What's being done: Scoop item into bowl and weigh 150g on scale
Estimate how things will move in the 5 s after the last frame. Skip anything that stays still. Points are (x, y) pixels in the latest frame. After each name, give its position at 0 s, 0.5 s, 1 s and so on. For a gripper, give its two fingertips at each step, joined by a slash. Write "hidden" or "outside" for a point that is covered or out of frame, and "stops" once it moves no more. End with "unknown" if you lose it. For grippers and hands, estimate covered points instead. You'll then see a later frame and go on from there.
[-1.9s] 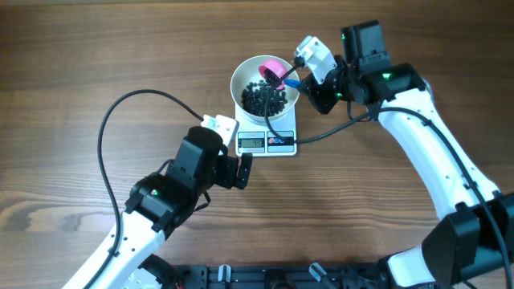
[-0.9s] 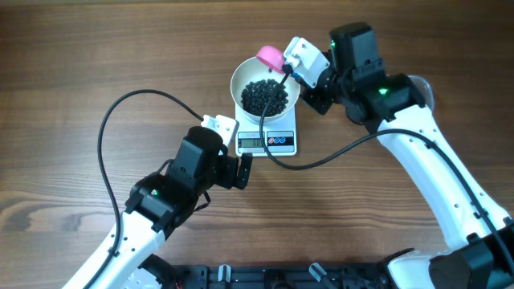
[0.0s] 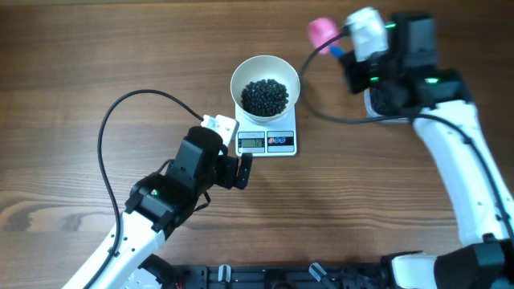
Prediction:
pink scoop with blue handle: (327, 40) (386, 21) (433, 6) (422, 22) (407, 55) (415, 76) (417, 86) (413, 93) (404, 95) (395, 97) (391, 101)
robot's right gripper: (346, 57)/(348, 56) (415, 46)/(416, 46) (444, 24)/(446, 24) (435, 33)/(437, 33) (419, 73)/(421, 73) (425, 94)/(427, 94) (424, 103)/(425, 103) (426, 102)/(427, 102) (403, 104)/(405, 104) (397, 108)/(398, 108) (395, 112)/(397, 111)

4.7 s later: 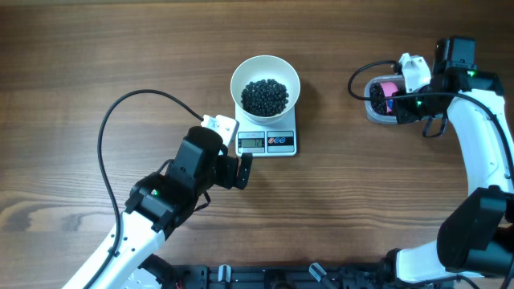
pink scoop with blue handle: (390, 99) (392, 102) (388, 103) (389, 104) (393, 102) (396, 100) (400, 95) (404, 86) (408, 77) (365, 74) (310, 73)
robot's right gripper: (395, 109)/(397, 109) (401, 112)/(402, 112) (394, 117)/(396, 116) (401, 117)/(402, 117) (403, 117)/(404, 118) (408, 115)/(409, 116) (422, 113)/(423, 114) (436, 110)/(436, 111) (434, 98)/(434, 99) (385, 91)/(384, 91) (333, 87)/(332, 87)

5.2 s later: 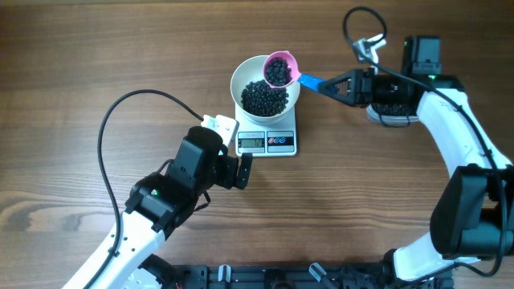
pink scoop with blue handle: (288, 72) (282, 67) (271, 75) (280, 70) stops
robot's right gripper: (319, 88)/(319, 88) (308, 84)/(309, 83) (294, 89)/(295, 88) (301, 85)/(302, 85) stops

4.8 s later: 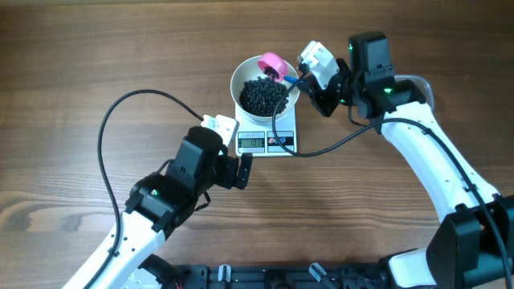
pink scoop with blue handle: (277, 70) (275, 71) (274, 72) (269, 70) (273, 54) (377, 56) (421, 83) (410, 97) (400, 100) (393, 102) (390, 102)
robot's right gripper: (301, 85)/(302, 84) (299, 85)/(300, 84) (298, 87)/(299, 85) (293, 84)/(294, 83) (297, 72)/(298, 71) (400, 70)/(402, 69) (430, 100)/(432, 100) (420, 113)/(422, 113) (406, 114)/(408, 114) (398, 114)/(400, 113) (400, 115)/(402, 115)

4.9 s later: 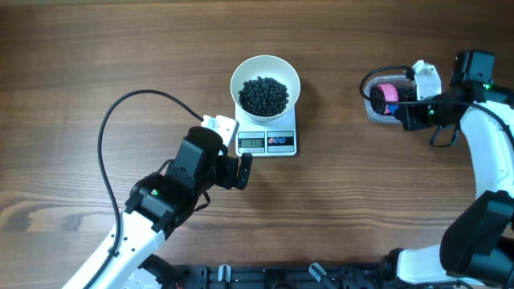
pink scoop with blue handle: (390, 102) (391, 103) (393, 102) (397, 100) (403, 94) (384, 81) (346, 72) (289, 71) (272, 76) stops
robot's right gripper: (398, 114)/(399, 114) (403, 116)/(404, 116) (402, 115)/(404, 115) (414, 115)/(415, 115) (424, 111)/(425, 111) (420, 97)/(420, 98) (368, 91)/(368, 92) (314, 88)/(314, 87) (292, 92)/(293, 91) (295, 89)/(297, 88) (295, 87)/(296, 86)

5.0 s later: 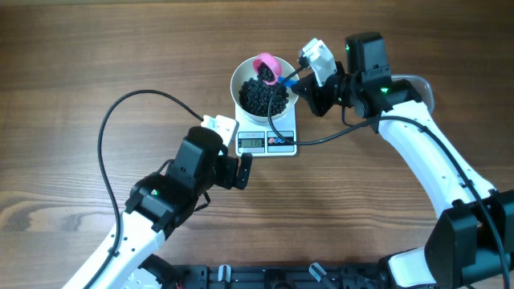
pink scoop with blue handle: (273, 72) (273, 71) (273, 71) (275, 74) (275, 76) (274, 76) (274, 76) (273, 79) stops

